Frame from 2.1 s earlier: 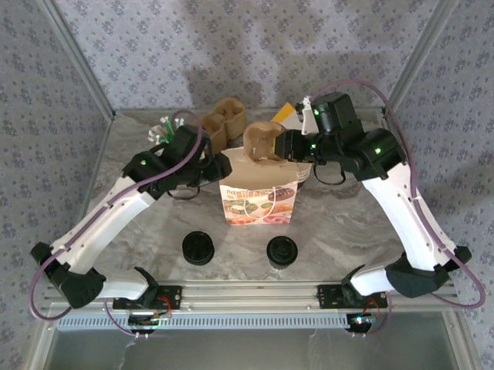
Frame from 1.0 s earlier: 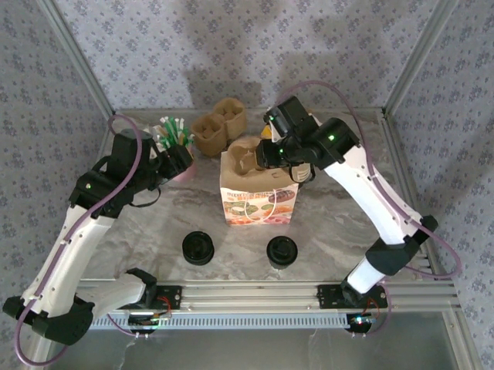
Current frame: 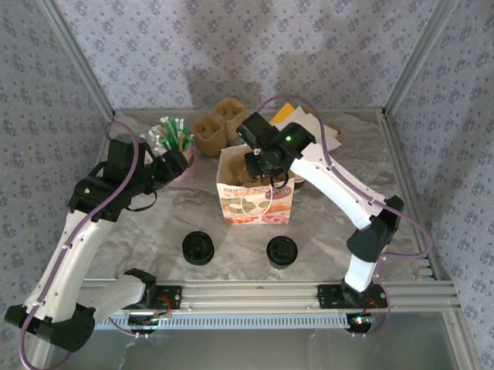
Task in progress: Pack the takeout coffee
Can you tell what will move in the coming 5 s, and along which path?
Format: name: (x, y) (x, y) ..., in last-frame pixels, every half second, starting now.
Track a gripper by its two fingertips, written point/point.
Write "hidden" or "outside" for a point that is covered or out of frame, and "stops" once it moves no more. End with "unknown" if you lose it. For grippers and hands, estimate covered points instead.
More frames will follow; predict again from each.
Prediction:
brown pulp cup carrier: (256, 173) (256, 181) (255, 183) (254, 185) (254, 186) (254, 186) (254, 188) (256, 188) (256, 188) stops
robot's left gripper: (165, 173)/(182, 161) (175, 175)/(192, 162) (195, 167)/(219, 157) (208, 139)/(228, 146) (217, 145)/(230, 159) (227, 145)/(233, 152) (237, 157)/(238, 158) stops
robot's right gripper: (256, 170)/(264, 169) (258, 181)/(266, 180) (255, 181)/(263, 180) (254, 182)/(261, 180) (254, 183)/(262, 181) (255, 184)/(262, 182) (257, 183)/(264, 181) (258, 184)/(265, 182) (257, 184)/(264, 183) (255, 189)/(262, 187) (255, 192)/(262, 191)

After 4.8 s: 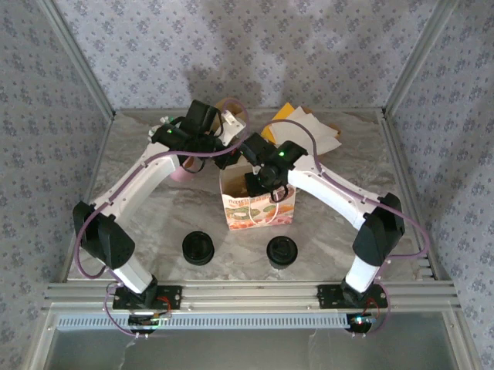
robot's left gripper: (239, 156)/(239, 156) (238, 156)/(238, 156) (237, 158)/(237, 158) (235, 157)/(237, 158) (224, 149)/(237, 157) (215, 142)/(235, 151) (194, 129)/(218, 138) (192, 128)/(216, 137) (191, 128)/(215, 137) (191, 128)/(215, 136) (192, 140)/(217, 150)
robot's right gripper: (254, 192)/(262, 190) (256, 194)/(264, 193) (257, 197)/(264, 196) (257, 197)/(264, 195) (258, 196)/(265, 195) (258, 196)/(266, 195) (258, 199)/(265, 197) (256, 200)/(266, 197) (251, 203)/(274, 196) stops

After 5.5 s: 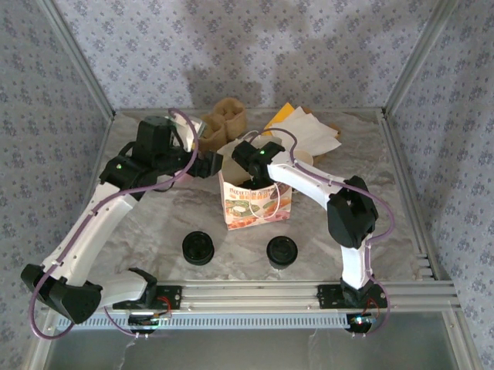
printed paper bag: (255, 183) (255, 184) (256, 184) (256, 176) (252, 183) (252, 183) (252, 183) (252, 183) (249, 184) (241, 183) (243, 177)
brown pulp cup carrier: hidden hidden hidden (260, 192) hidden hidden hidden hidden hidden hidden (247, 186)
robot's left gripper: (196, 147)/(220, 157) (205, 161)/(226, 171) (208, 163)/(226, 171) (213, 164)/(222, 168) (214, 155)/(219, 157) (194, 145)/(211, 151) (159, 139)/(189, 141) (158, 158)/(188, 158) (164, 169)/(193, 168) stops
robot's right gripper: (249, 202)/(276, 194) (249, 201)/(276, 192) (247, 198)/(274, 190) (243, 193)/(269, 187) (231, 192)/(256, 187) (229, 179)/(255, 174) (232, 161)/(257, 157) (262, 154)/(289, 152) (274, 163)/(296, 158) (273, 153)/(274, 153) (276, 151)/(286, 153)

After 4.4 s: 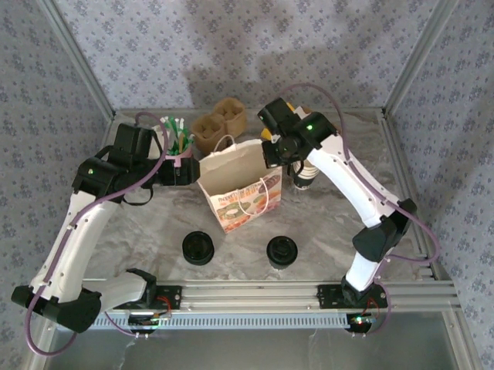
printed paper bag: (241, 184) (241, 177) (249, 180) (251, 181) (252, 180) (252, 180) (248, 179) (241, 175) (240, 173) (245, 175) (248, 178)
brown pulp cup carrier: hidden (247, 186) hidden hidden hidden hidden hidden (234, 184) (235, 182) (241, 183) hidden
robot's left gripper: (165, 171)/(194, 170) (163, 170)/(192, 169) (162, 167)/(192, 165) (181, 172)/(208, 169) (183, 173)/(210, 169) (191, 176)/(215, 173) (211, 175)/(217, 175) (210, 152)/(210, 152) (212, 145)/(212, 145) (207, 162)/(210, 160) (187, 157)/(215, 145)
robot's right gripper: (277, 157)/(277, 157) (276, 149)/(276, 149) (278, 157)/(301, 159) (279, 147)/(304, 144) (280, 150)/(304, 148) (279, 152)/(303, 148) (279, 157)/(302, 153) (295, 155)/(319, 153) (303, 153)/(327, 153) (317, 148)/(341, 153) (309, 148)/(332, 153)

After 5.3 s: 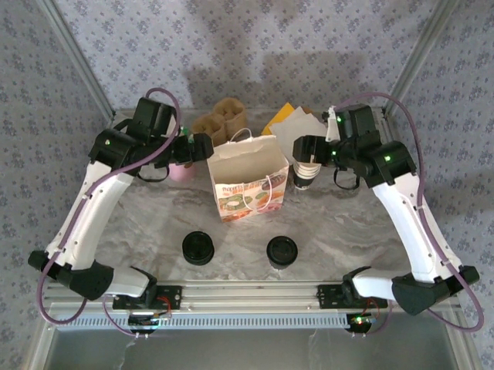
robot's left gripper: (176, 156)/(206, 149) (185, 155)/(217, 163) (189, 158)/(217, 180) (190, 156)/(215, 182) (179, 154)/(205, 181) (177, 154)/(205, 179) (173, 147)/(205, 167) (164, 153)/(197, 156) (175, 164)/(206, 163) (172, 175)/(202, 171) (172, 179)/(202, 175)
robot's right gripper: (298, 148)/(322, 151) (290, 151)/(314, 152) (270, 158)/(294, 153) (247, 168)/(269, 159) (245, 167)/(267, 158) (248, 166)/(270, 156) (257, 155)/(280, 147) (271, 148)/(296, 142) (286, 146)/(311, 145) (276, 146)/(294, 146) (272, 148)/(283, 148)

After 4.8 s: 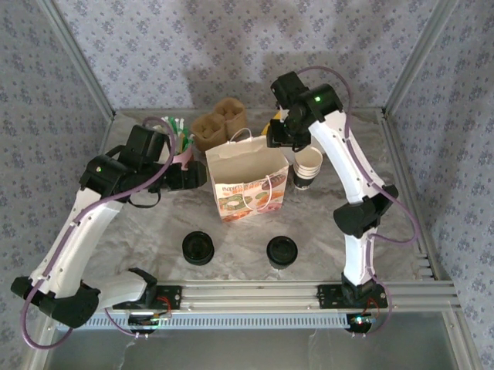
printed paper bag: (248, 178) (245, 178) (234, 179) (219, 179) (214, 180) stops
robot's left gripper: (171, 180)/(201, 176) (171, 179)/(201, 175) (160, 175)/(191, 169) (150, 174)/(182, 167) (152, 173)/(184, 166) (159, 164)/(190, 159) (174, 168)/(206, 174) (162, 174)/(195, 178) stops
robot's right gripper: (274, 144)/(288, 145) (274, 149)/(279, 150) (271, 150)/(271, 150) (245, 152)/(246, 152) (242, 148)/(253, 150) (267, 142)/(281, 142) (275, 204)/(291, 196) (275, 245)/(283, 219) (283, 262)/(283, 230) (282, 263)/(282, 231) (281, 263)/(281, 234)

